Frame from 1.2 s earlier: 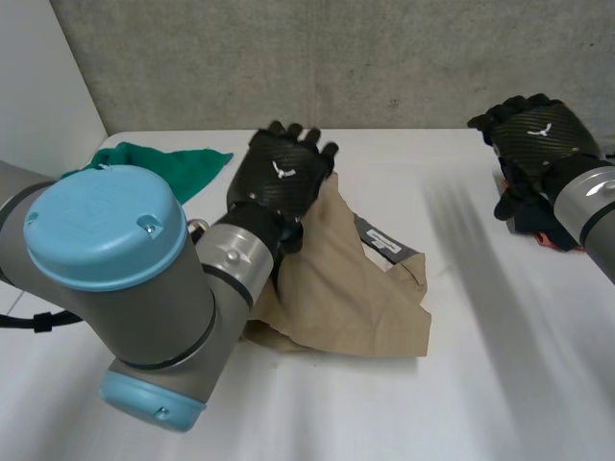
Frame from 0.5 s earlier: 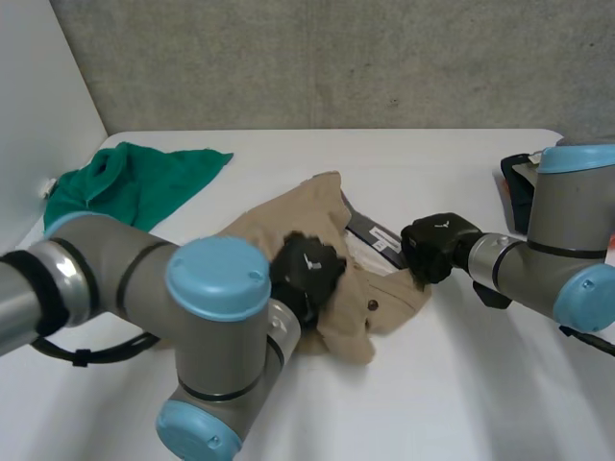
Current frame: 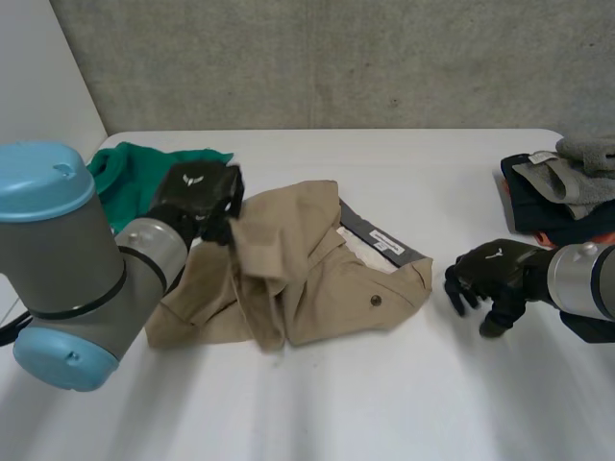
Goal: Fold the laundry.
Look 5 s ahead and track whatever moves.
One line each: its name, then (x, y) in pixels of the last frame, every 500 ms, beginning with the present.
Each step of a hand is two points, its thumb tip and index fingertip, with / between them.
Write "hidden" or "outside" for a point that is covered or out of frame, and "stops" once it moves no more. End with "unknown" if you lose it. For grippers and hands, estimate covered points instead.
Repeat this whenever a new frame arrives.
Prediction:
tan shorts: (286, 272) (286, 271) (284, 264) (288, 274) (293, 289) (293, 289) (309, 165) (339, 182) (355, 255) (357, 256) (363, 268)
left robot hand: (226, 237)/(235, 214) (191, 260)/(203, 239) (200, 237)/(214, 216) (201, 234)/(216, 181) (198, 239)/(215, 146) (216, 382)/(237, 282) outside (228, 282)/(234, 263) (220, 275)/(227, 255) (210, 268)/(218, 248) (210, 263)/(223, 241)
right robot hand: (488, 330)/(460, 311) (383, 280)/(345, 226) (371, 233)/(352, 210) (405, 243)/(375, 199) (443, 266)/(395, 186) (436, 282)/(366, 234) outside (464, 295)/(439, 269) (471, 309)/(436, 262) (472, 313)/(438, 265) (482, 269)/(459, 245)

